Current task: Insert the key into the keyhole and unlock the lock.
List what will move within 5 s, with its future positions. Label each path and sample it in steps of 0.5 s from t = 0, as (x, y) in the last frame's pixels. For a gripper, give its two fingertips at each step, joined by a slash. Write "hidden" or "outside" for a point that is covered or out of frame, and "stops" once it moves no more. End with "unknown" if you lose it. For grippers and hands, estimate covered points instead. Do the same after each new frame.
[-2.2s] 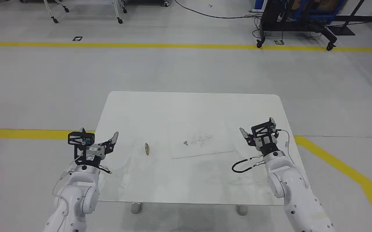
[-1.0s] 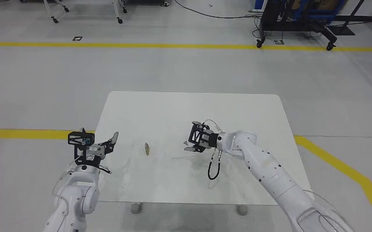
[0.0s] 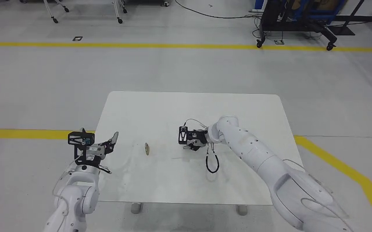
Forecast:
small silver key: hidden hidden hidden hidden (182, 142) (183, 141) (186, 138) (189, 133) (194, 128) (192, 122) (185, 118)
robot's left gripper: (82, 129)/(120, 133) (82, 129)/(120, 133) (82, 129)/(120, 133) (111, 114)/(146, 130) (146, 108)/(170, 131) (156, 112)/(176, 135) (155, 112)/(176, 134) (136, 101)/(164, 120) (136, 101)/(164, 119) (169, 119)/(177, 132) (181, 116)/(182, 125)
robot's right gripper: (184, 150)/(185, 137) (182, 141)/(182, 141) (181, 140)/(181, 140) (179, 141)/(179, 141) (181, 143)/(181, 143) (183, 143)/(183, 142) (186, 136)/(186, 136) (187, 137)/(187, 137) (197, 123)/(197, 123) (195, 121)/(195, 121) (188, 113)/(188, 113)

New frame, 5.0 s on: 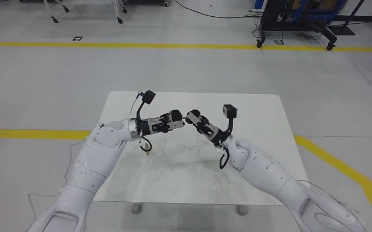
small silver key: (185, 118) (185, 118) (184, 119) (181, 116) (177, 113) (179, 129) (182, 137) (183, 139) (183, 140) (186, 137) (195, 129)
robot's left gripper: (181, 116)/(182, 125) (183, 118)/(184, 122) (182, 120)/(182, 120) (180, 118)/(180, 118) (170, 112)/(170, 112) (173, 128)/(173, 128) (179, 136)/(179, 136) (181, 138)/(181, 138) (180, 138)/(180, 138) (179, 137)/(179, 137) (161, 125)/(175, 137)
robot's right gripper: (188, 113)/(188, 113) (186, 113)/(186, 113) (184, 115)/(184, 115) (186, 115)/(185, 115) (192, 120)/(187, 115) (189, 142)/(191, 128) (186, 143)/(185, 138) (183, 142)/(183, 141) (184, 142)/(184, 142) (184, 142)/(184, 142) (202, 125)/(202, 124)

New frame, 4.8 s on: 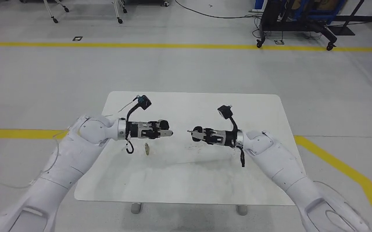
small silver key: (191, 132) (201, 125) (211, 119) (219, 114) stops
brass padlock: (147, 149) (147, 149) (147, 149) (147, 149) (147, 149) (148, 149) (148, 151) (147, 153) (148, 154) (149, 155) (161, 133)
robot's left gripper: (169, 128)/(172, 134) (141, 136)/(167, 145) (138, 144)/(160, 147) (139, 147)/(152, 148) (146, 143)/(146, 143) (145, 145)/(148, 146) (146, 146)/(150, 147) (143, 147)/(152, 149) (142, 149)/(152, 151) (147, 154)/(147, 154) (159, 131)/(159, 131)
robot's right gripper: (191, 134)/(191, 134) (217, 117)/(217, 117) stops

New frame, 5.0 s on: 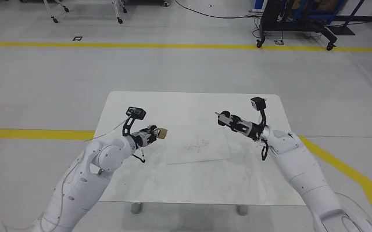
small silver key: (219, 114) (215, 108) (211, 101) (208, 95) (203, 96) (194, 103) (186, 108) (181, 108) stops
brass padlock: (161, 133) (166, 131) (171, 129) (177, 126) (175, 111) (173, 101) stops
robot's left gripper: (159, 131)/(159, 131) (166, 129)/(166, 129) (177, 121)/(177, 121) (181, 121)/(181, 121) (175, 103)/(175, 103) (173, 94)/(173, 94) (174, 92)/(174, 92) (176, 94)/(176, 94) stops
robot's right gripper: (218, 116)/(218, 116) (215, 114)/(215, 114) (209, 98)/(209, 98) (207, 97)/(207, 97) (203, 96)/(203, 97) (195, 102)/(194, 102) (187, 108)/(187, 109) (181, 108)/(181, 108) stops

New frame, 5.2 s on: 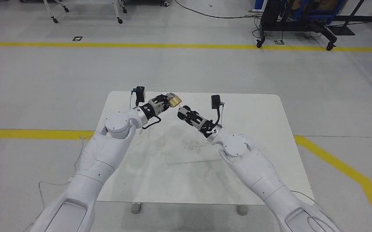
robot's left gripper: (175, 95)/(175, 95) (176, 96)/(176, 96) (177, 97)/(177, 97) (178, 98)/(178, 98) (176, 96)/(176, 95) (176, 100)/(176, 99) (179, 101)/(179, 101) (179, 100)/(179, 100) (179, 98)/(179, 98) (180, 100)/(180, 99) (182, 99)/(182, 99)
robot's right gripper: (179, 108)/(179, 108) (179, 107)/(179, 107) (179, 107)/(179, 107) (180, 106)/(182, 108) (182, 102)/(186, 113) (180, 106)/(180, 108) (179, 105)/(179, 105) (181, 104)/(181, 108) (182, 108)/(179, 114) (180, 110)/(179, 111) (182, 108)/(182, 108)

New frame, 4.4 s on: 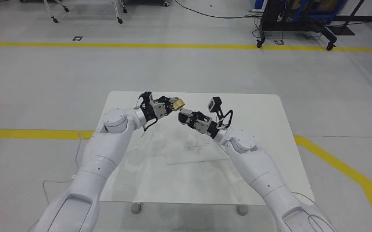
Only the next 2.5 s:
small silver key: (181, 108) (184, 108) (186, 108) (172, 112) (180, 122) (183, 135)
brass padlock: (177, 103) (179, 103) (182, 103) (175, 105) (180, 116) (181, 129)
robot's left gripper: (180, 99)/(180, 99) (182, 100)/(182, 100) (182, 98)/(182, 98) (177, 93)/(177, 93) (184, 105)/(184, 105) (178, 127)/(182, 126)
robot's right gripper: (181, 109)/(179, 113) (181, 109)/(180, 109) (187, 107)/(186, 107) (187, 107)/(186, 108) (211, 90)/(187, 114) (212, 90)/(187, 115)

